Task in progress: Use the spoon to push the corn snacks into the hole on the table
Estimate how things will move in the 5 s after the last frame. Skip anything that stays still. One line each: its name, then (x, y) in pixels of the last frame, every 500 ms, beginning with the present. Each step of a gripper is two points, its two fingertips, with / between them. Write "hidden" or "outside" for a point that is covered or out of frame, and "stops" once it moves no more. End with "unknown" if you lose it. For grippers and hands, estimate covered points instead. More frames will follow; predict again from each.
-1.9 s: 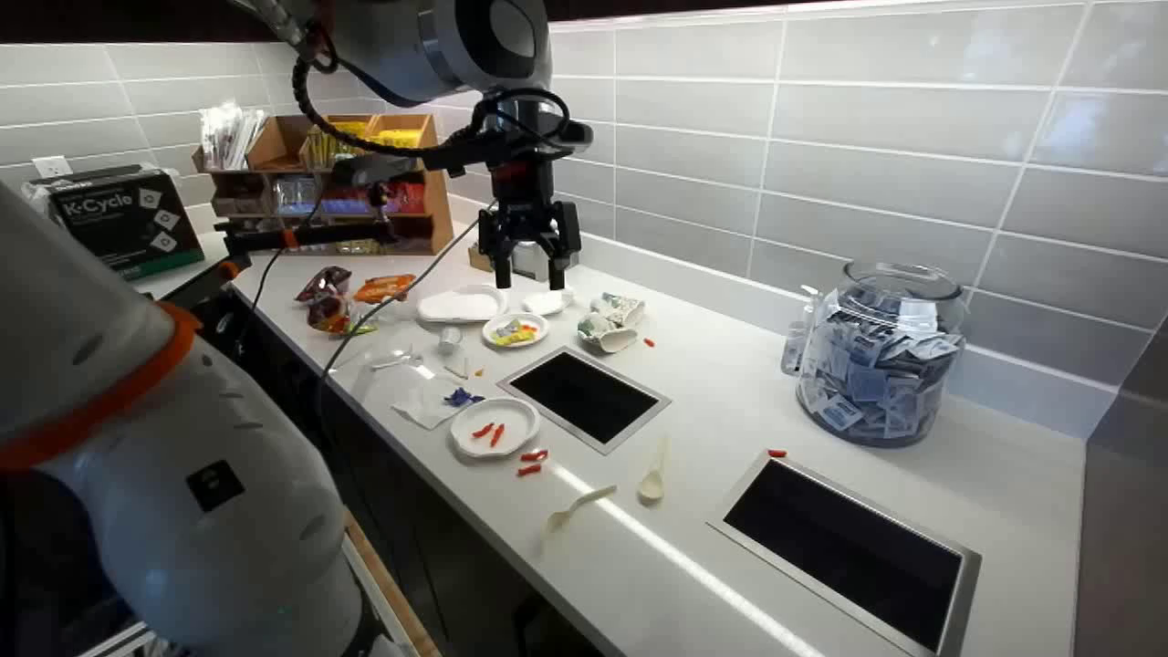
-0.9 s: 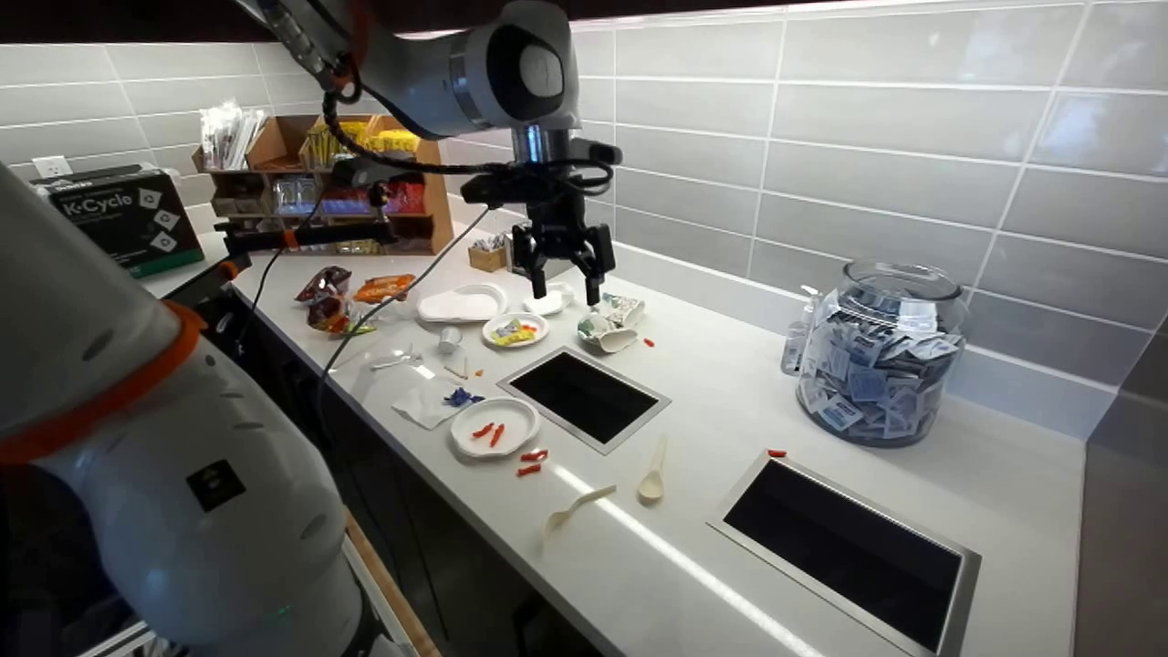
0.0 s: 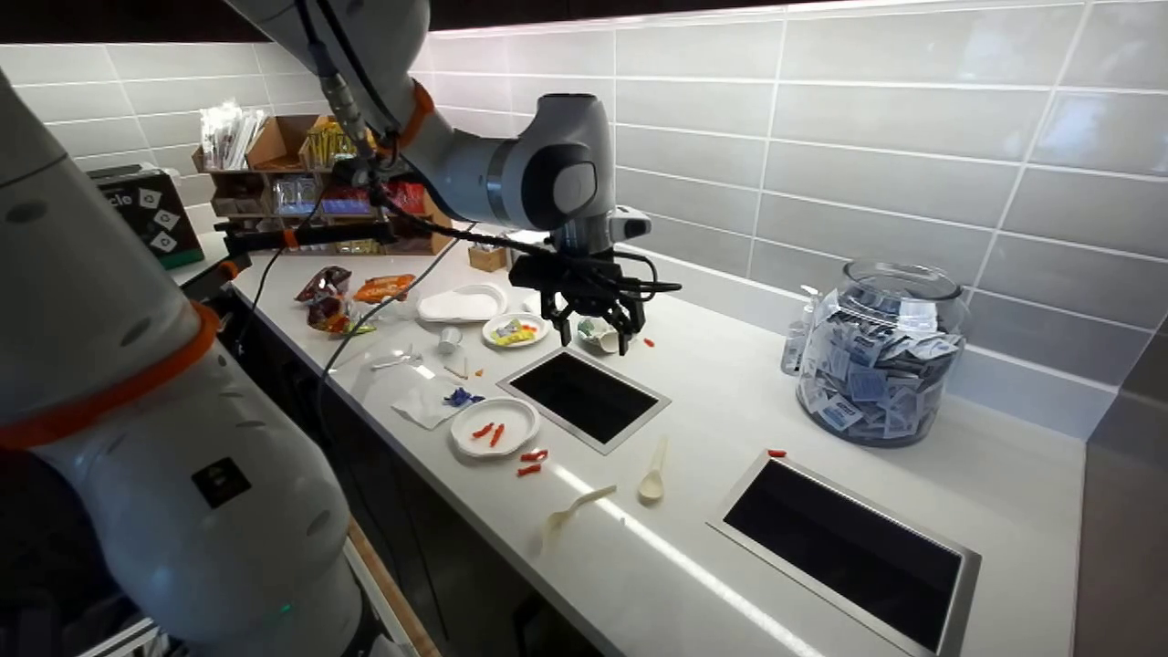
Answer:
gripper: (622, 352)/(569, 345) (629, 350)/(575, 344) (646, 359)/(591, 360) (646, 364)/(592, 365) (680, 381)/(623, 389) (687, 416)/(629, 421) (675, 440)/(618, 441) (670, 446)/(615, 444) (682, 447)/(629, 447) (680, 449)/(646, 449) (667, 447)/(660, 447)

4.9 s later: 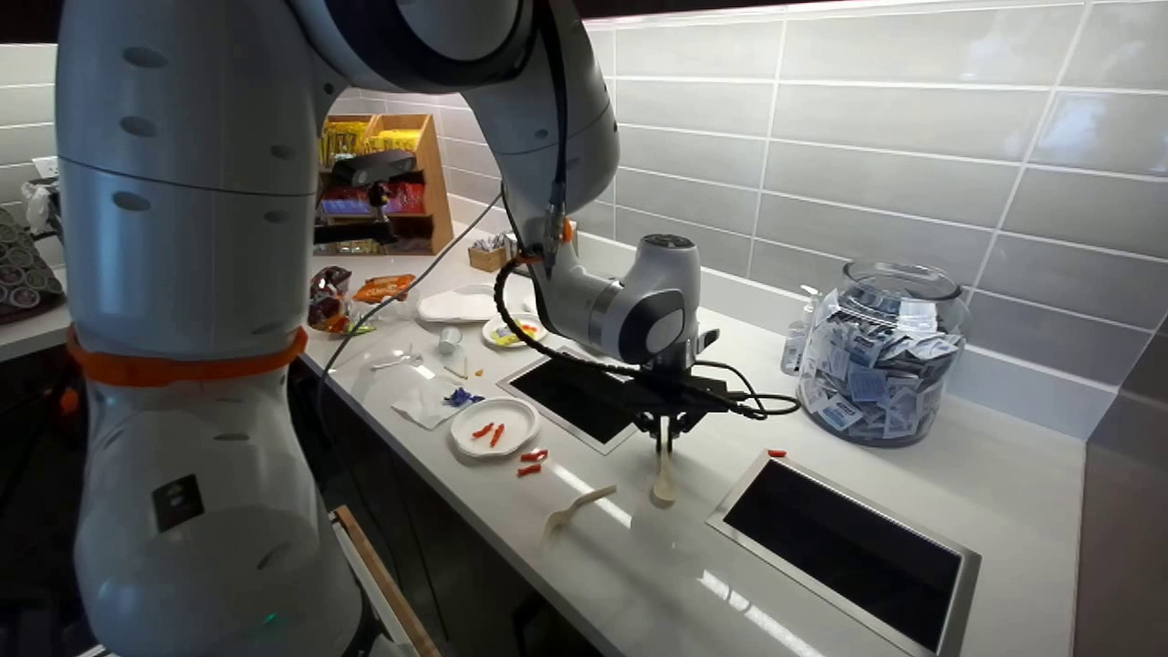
cream plastic spoon: (664, 480) (662, 466) (622, 433) (585, 398) (579, 401) (540, 403) (515, 409) (505, 416) (500, 421) stops
gripper: (667, 447)/(659, 447) (670, 442)/(663, 442) (630, 406)/(623, 405) (593, 372)/(586, 371) (586, 376)/(579, 374) (535, 368)/(529, 366) (508, 377)/(502, 376) (503, 380)/(497, 379) (492, 387)/(487, 387) stops

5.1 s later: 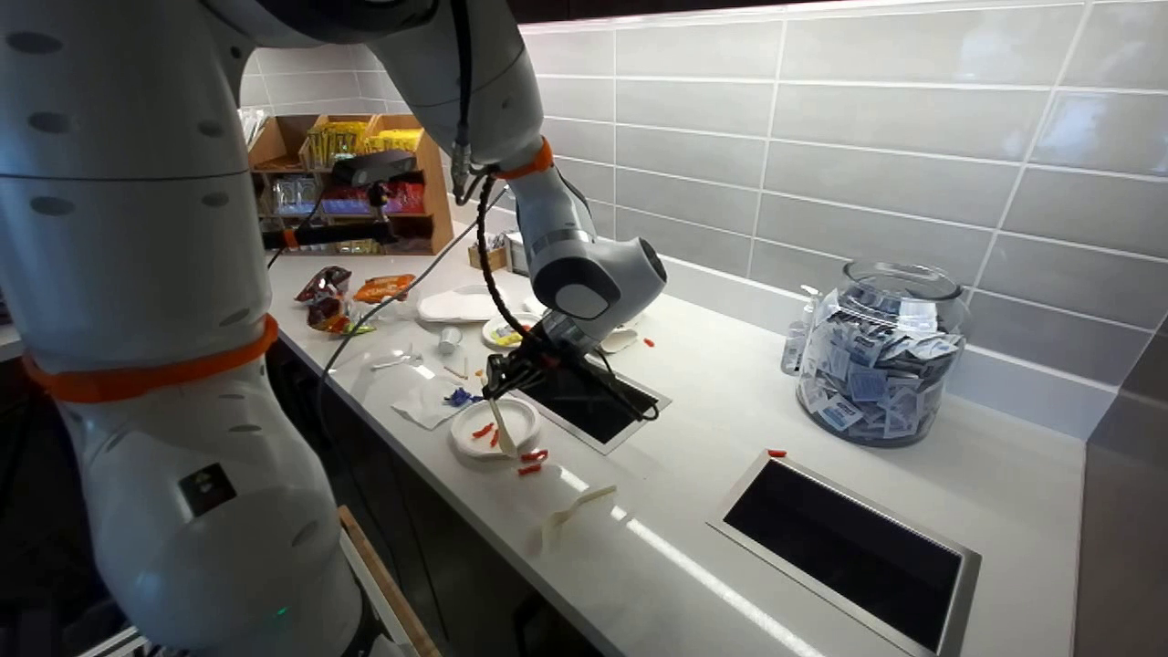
cream plastic spoon: (502, 431) (500, 436) (507, 438) (515, 438) (523, 437) (533, 435) (539, 433) (542, 437) (544, 440) (547, 435) (551, 428)
red corn snack: (529, 458) (529, 458) (531, 458) (535, 457) (541, 454) (546, 451) (553, 448) (556, 447) (557, 447) (560, 444) (564, 440)
small red corn snack: (542, 454) (542, 454) (542, 454) (546, 452) (548, 454) (550, 449) (557, 444) (558, 443) (558, 443) (563, 446) (569, 445)
gripper: (491, 397)/(485, 397) (490, 402)/(484, 401) (496, 404)/(491, 404) (505, 402)/(499, 402) (511, 401)/(506, 401) (519, 396)/(513, 396) (528, 393)/(523, 393) (528, 401)/(523, 401) (530, 405)/(525, 405) (532, 400)/(527, 400) (538, 393)/(533, 393)

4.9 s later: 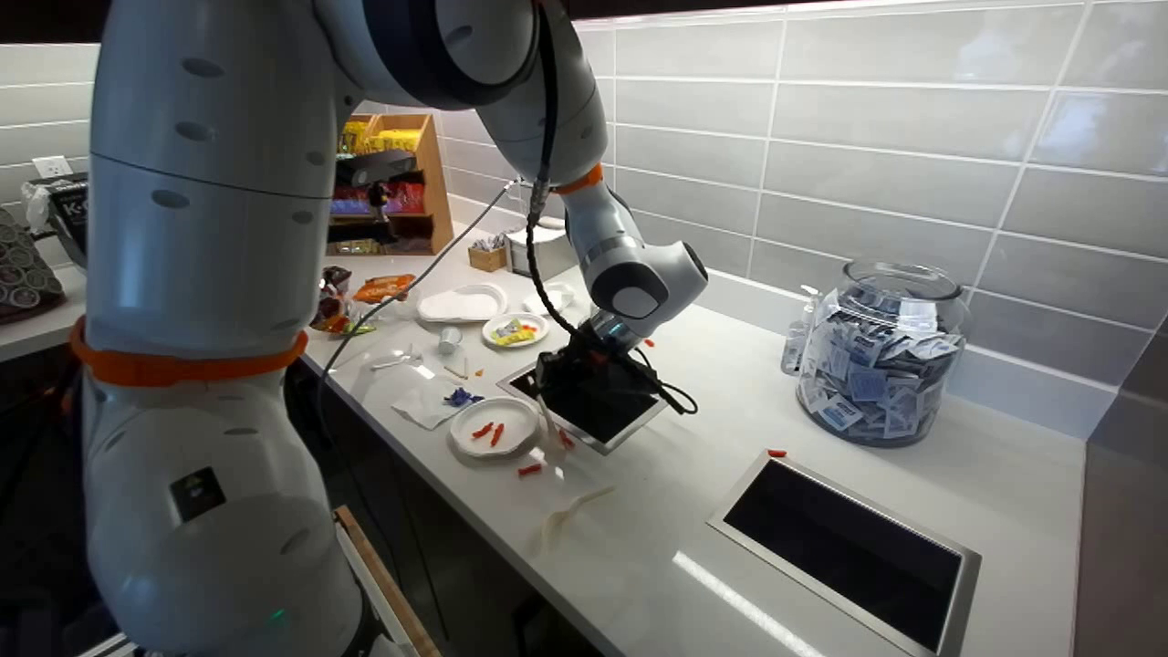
cream plastic spoon: (551, 429) (549, 422) (548, 422) (550, 423) (558, 419) (567, 413) (564, 414) (552, 407) (524, 424) (497, 446) (490, 458)
gripper: (538, 395)/(533, 394) (537, 385)/(532, 385) (536, 388)/(531, 388) (539, 390)/(534, 389) (546, 385)/(541, 384) (554, 380)/(550, 380) (550, 382)/(545, 382) (546, 376)/(540, 375) (521, 388)/(515, 387) (489, 416)/(483, 415) (478, 423)/(472, 422)

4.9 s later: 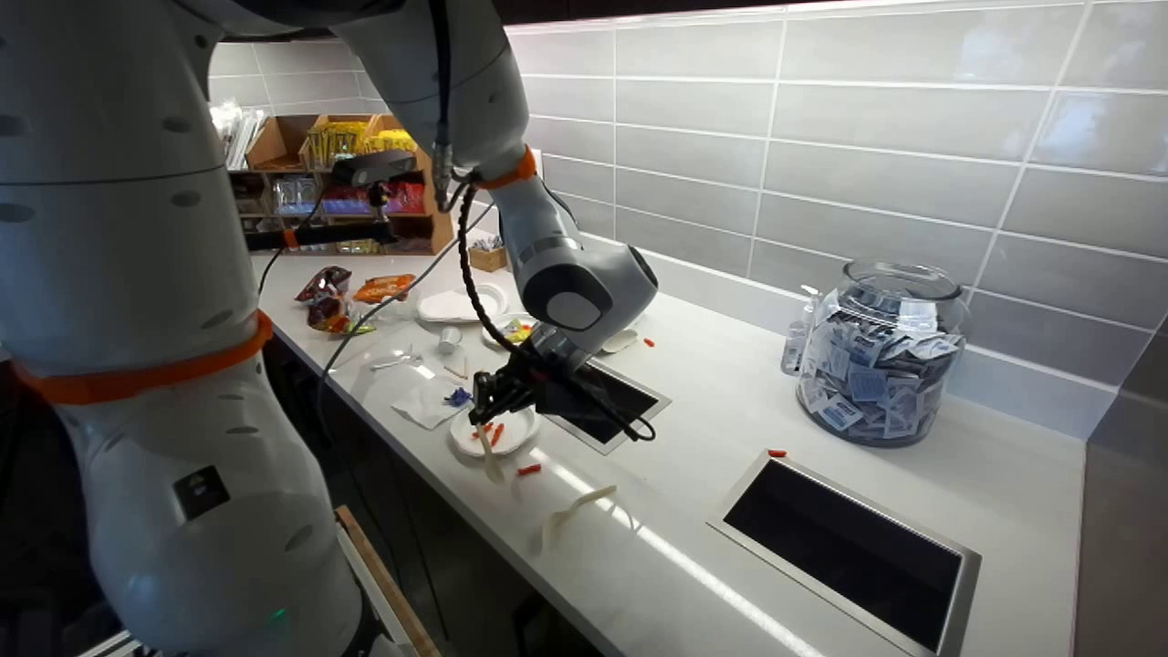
cream plastic spoon: (489, 458) (492, 460) (495, 461) (500, 461) (511, 456) (521, 452) (527, 450) (534, 453) (540, 448) (538, 446) (530, 448)
gripper: (479, 422)/(472, 422) (475, 423)/(469, 424) (478, 424)/(472, 425) (483, 426)/(477, 427) (493, 419)/(488, 420) (506, 414)/(500, 415) (508, 415)/(503, 416) (516, 425)/(510, 425) (519, 418)/(514, 418) (525, 404)/(519, 405) (508, 408)/(503, 408)

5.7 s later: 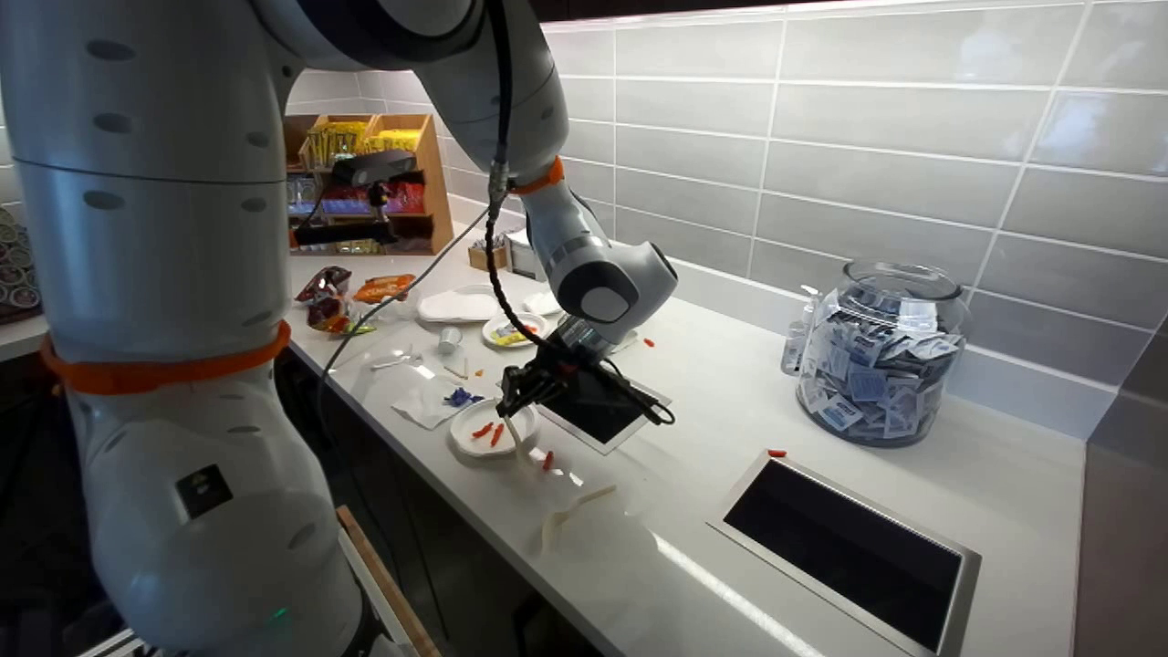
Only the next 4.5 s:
cream plastic spoon: (520, 451) (528, 448) (536, 446) (547, 439) (555, 431) (564, 423) (571, 414) (568, 407) (562, 391) (562, 375)
red corn snack: (548, 460) (550, 458) (552, 457) (560, 450) (571, 442) (581, 435) (588, 431) hidden hidden hidden
gripper: (505, 415)/(500, 414) (510, 415)/(504, 414) (520, 411)/(515, 411) (529, 406)/(524, 406) (540, 398)/(536, 399) (548, 392)/(544, 392) (554, 385)/(549, 385) (552, 379)/(547, 380) (551, 364)/(546, 363) (559, 348)/(553, 348)

